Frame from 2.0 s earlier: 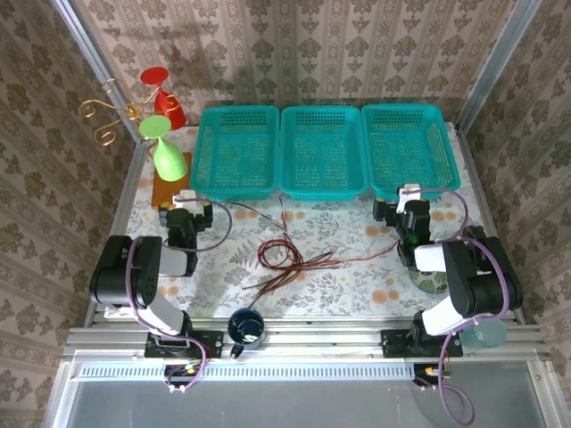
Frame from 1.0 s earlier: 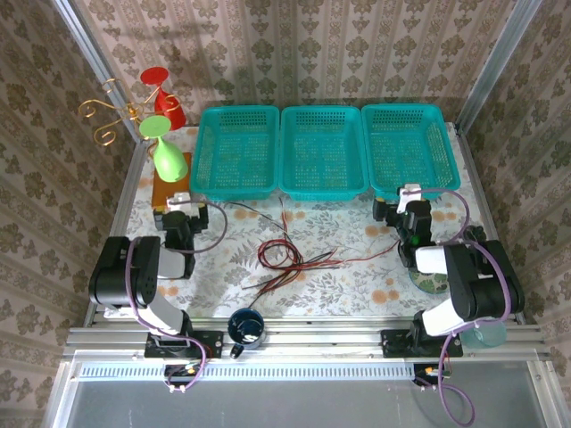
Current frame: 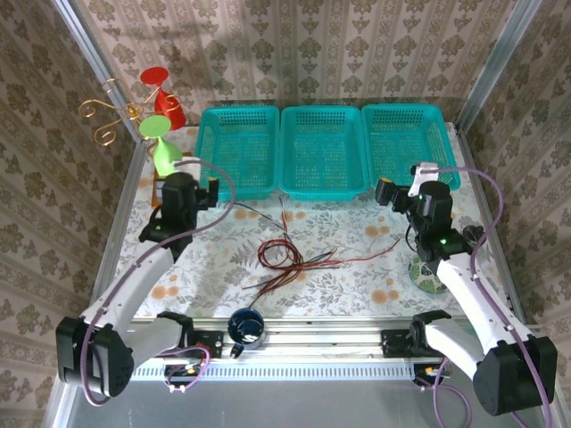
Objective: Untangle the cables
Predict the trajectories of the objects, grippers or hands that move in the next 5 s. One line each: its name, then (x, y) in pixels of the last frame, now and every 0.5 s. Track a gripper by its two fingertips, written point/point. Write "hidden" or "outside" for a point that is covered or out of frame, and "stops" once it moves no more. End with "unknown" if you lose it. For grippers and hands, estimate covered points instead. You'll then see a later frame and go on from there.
red cable: (290, 259) (290, 259) (290, 259) (290, 259) (290, 259) (292, 255) (303, 238) (304, 210) (302, 180) (301, 174) (300, 173)
red cable: (286, 257) (286, 257) (286, 257) (286, 257) (286, 257) (290, 255) (304, 241) (305, 219) (304, 196) (303, 191) (302, 190)
red cable: (327, 258) (327, 258) (327, 258) (327, 258) (327, 258) (327, 258) (339, 253) stops
black cable: (288, 265) (288, 265) (288, 265) (288, 265) (288, 265) (289, 263) (310, 252) (312, 245) (309, 238) stops
black cable: (286, 267) (286, 267) (286, 267) (286, 267) (286, 267) (287, 265) (310, 255) (314, 247) (311, 241) stops
thin black cable: (275, 241) (275, 241) (275, 241) (275, 241) (275, 241) (276, 241) (291, 242) stops
robot's left gripper: (171, 178)/(207, 180) (280, 210)/(301, 230) (320, 235)/(331, 246) (329, 247)/(335, 254) (335, 251)/(337, 252) (338, 235)/(338, 235) (340, 185)/(341, 185) (334, 145)/(334, 146) (317, 95)/(317, 95) (312, 107)/(312, 107) (311, 113)/(312, 113)
robot's right gripper: (385, 180)/(419, 183) (374, 205)/(403, 215) (385, 200)/(412, 215) (385, 198)/(411, 214) (385, 197)/(411, 213) (386, 194)/(412, 209) (385, 185)/(408, 201) (382, 181)/(403, 196) (376, 173)/(394, 183) (321, 161)/(339, 146) (303, 140)/(311, 131)

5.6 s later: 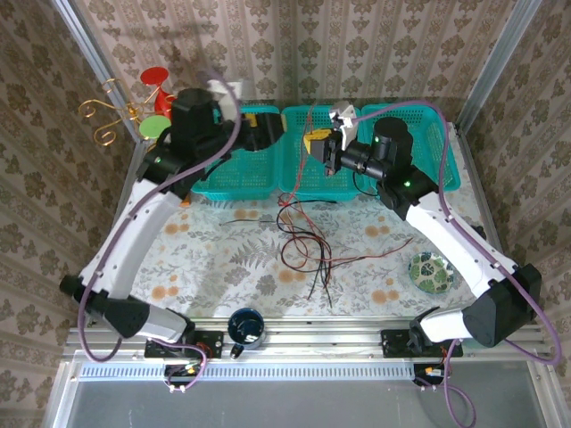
red cable: (300, 173) (299, 175) (298, 175) (310, 158) (340, 132) (370, 128) (426, 138) (439, 134) (425, 85) (407, 82) (402, 122)
red cable: (301, 189) (300, 191) (298, 192) (293, 174) (277, 141) (243, 130) (174, 169) (225, 203) (237, 217) (242, 223) (247, 224)
robot's left gripper: (264, 119)/(284, 120) (273, 132)/(283, 125) (300, 139)/(300, 139) (274, 110)/(275, 110) (241, 99)/(242, 99) (193, 103)/(194, 103) (171, 132)/(172, 131) (204, 156)/(204, 156) (218, 165)/(219, 165) (226, 171)/(226, 171) (234, 173)/(235, 173)
robot's right gripper: (306, 138)/(306, 137) (301, 140)/(302, 139) (300, 140)/(300, 139) (333, 130)/(333, 129) (392, 113)/(393, 113) (437, 107)/(438, 107) (471, 101)/(472, 101) (471, 69)/(472, 69) outside (442, 24)/(443, 25) (406, 125)/(407, 125)

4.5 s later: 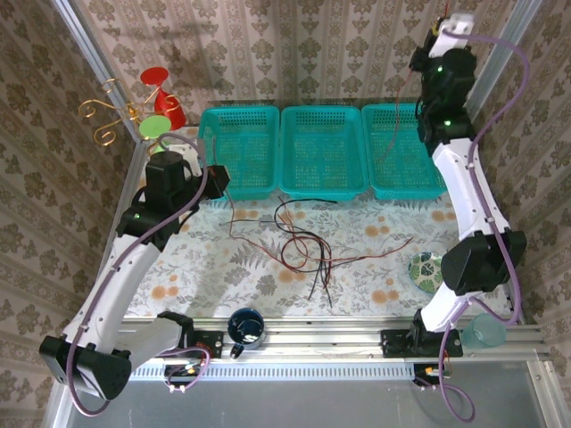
red cable: (407, 82) (402, 122) (397, 161) stops
red cable: (242, 223) (247, 224) (252, 225) (256, 222) (264, 198) (265, 188) (266, 189) (308, 159) (360, 121) (412, 83) (413, 111)
robot's left gripper: (226, 171)/(226, 171) (234, 173)/(235, 173) (244, 177)/(245, 177) (246, 171)/(247, 171) (255, 138)/(255, 138) (257, 130)/(257, 130) (257, 132)/(258, 132) (248, 134)/(253, 133) (231, 146)/(249, 139) (244, 160)/(261, 154) (248, 168)/(265, 162)
robot's right gripper: (441, 27)/(442, 27) (406, 126)/(407, 126) (396, 167)/(397, 168) (398, 128)/(425, 140) (336, 170)/(362, 164) (277, 212)/(290, 186) (256, 209)/(260, 199) (263, 199)/(263, 198) (327, 136)/(327, 135) (396, 91)/(397, 91) (412, 92)/(413, 91)

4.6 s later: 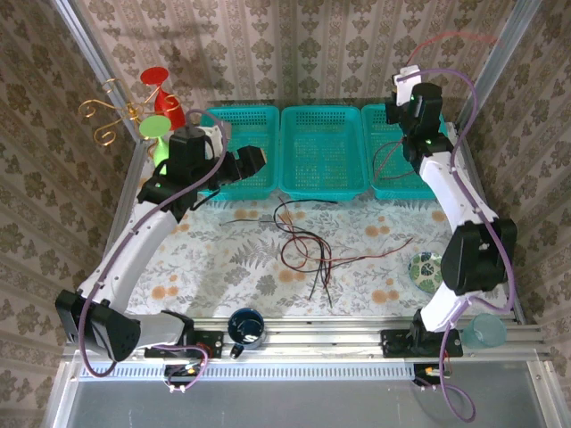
red cable: (423, 76) (411, 120) (401, 150) (397, 155) (396, 153) stops
robot's left gripper: (246, 163)/(263, 157) (248, 170)/(265, 163) (249, 174)/(266, 168) (251, 175)/(268, 169) (257, 180)/(274, 175) (257, 180)/(275, 175) (260, 182)/(278, 177) (261, 187)/(279, 183) (257, 210)/(276, 210) (261, 229)/(277, 227) (267, 228)/(277, 225)
robot's right gripper: (400, 90)/(401, 90) (413, 93)/(414, 93) (400, 141)/(401, 141) (393, 158)/(394, 158) (381, 160)/(382, 160) (385, 150)/(385, 150) (382, 166)/(393, 169) (397, 132)/(425, 140) (364, 212)/(387, 217) (345, 226)/(364, 231) (343, 220)/(363, 225)

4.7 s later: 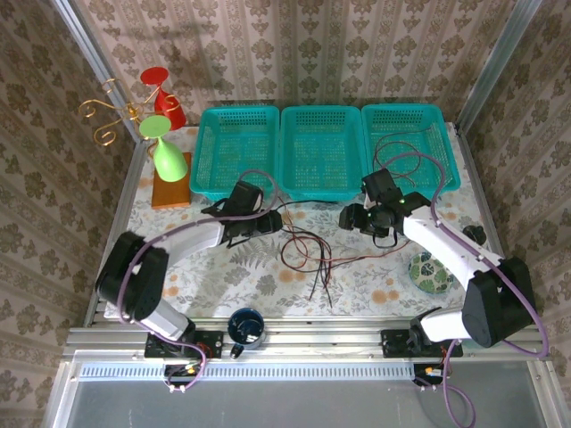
black cable: (307, 235) (307, 235) (307, 235) (303, 232) (301, 211) (297, 174) (299, 178) (297, 155) (309, 172) (317, 172) (318, 169)
black cable: (309, 237) (309, 237) (309, 237) (305, 235) (302, 213) (300, 177) (301, 182) (299, 159) (310, 175) (317, 175) (318, 172)
robot's left gripper: (266, 226)/(278, 223) (272, 222)/(282, 220) (280, 221)/(280, 221) (286, 214)/(286, 214) (279, 188)/(279, 188) (286, 153)/(286, 153) (286, 161)/(287, 161) (284, 134)/(284, 135) (296, 150)/(296, 150) (310, 143)/(310, 143) (309, 146)/(309, 147)
robot's right gripper: (344, 223)/(363, 227) (343, 219)/(363, 223) (342, 213)/(362, 216) (344, 213)/(364, 217) (338, 199)/(357, 204) (342, 176)/(354, 187) (333, 150)/(338, 165) (317, 209)/(335, 191) (324, 220)/(336, 190) (324, 227)/(326, 200) (315, 211)/(308, 191)

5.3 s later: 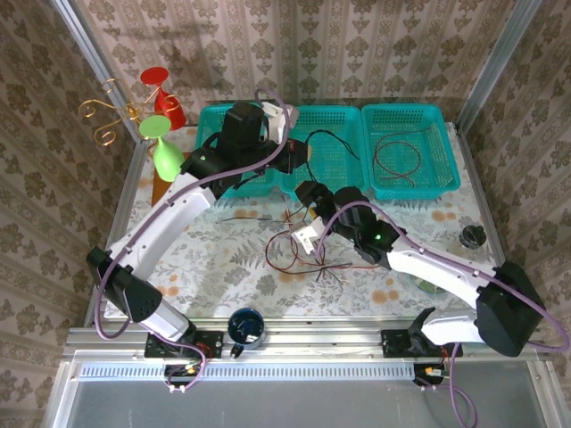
black cable: (319, 177) (320, 175) (327, 174) (340, 166) (353, 144) (360, 151) (350, 182) (349, 182) (346, 183) stops
black cable: (319, 179) (320, 178) (327, 176) (340, 168) (356, 146) (365, 155) (353, 189) (352, 189) (350, 190) (350, 191) (345, 196)
robot's left gripper: (309, 151)/(309, 151) (309, 158)/(309, 158) (294, 155)/(311, 157) (252, 159)/(271, 162) (223, 151)/(238, 150) (242, 148)/(255, 149) (279, 142)/(290, 143) (305, 136)/(313, 135) (312, 113)/(318, 113) (316, 113)/(320, 112) (317, 112)/(317, 112)
robot's right gripper: (310, 208)/(298, 189) (305, 199)/(299, 191) (306, 183)/(305, 182) (318, 174)/(318, 173) (339, 116)/(340, 115) (362, 120)/(364, 119) (349, 166)/(350, 166) (346, 165)/(347, 165) (343, 169)/(344, 169) (345, 170)/(346, 170) (330, 179)/(362, 167)

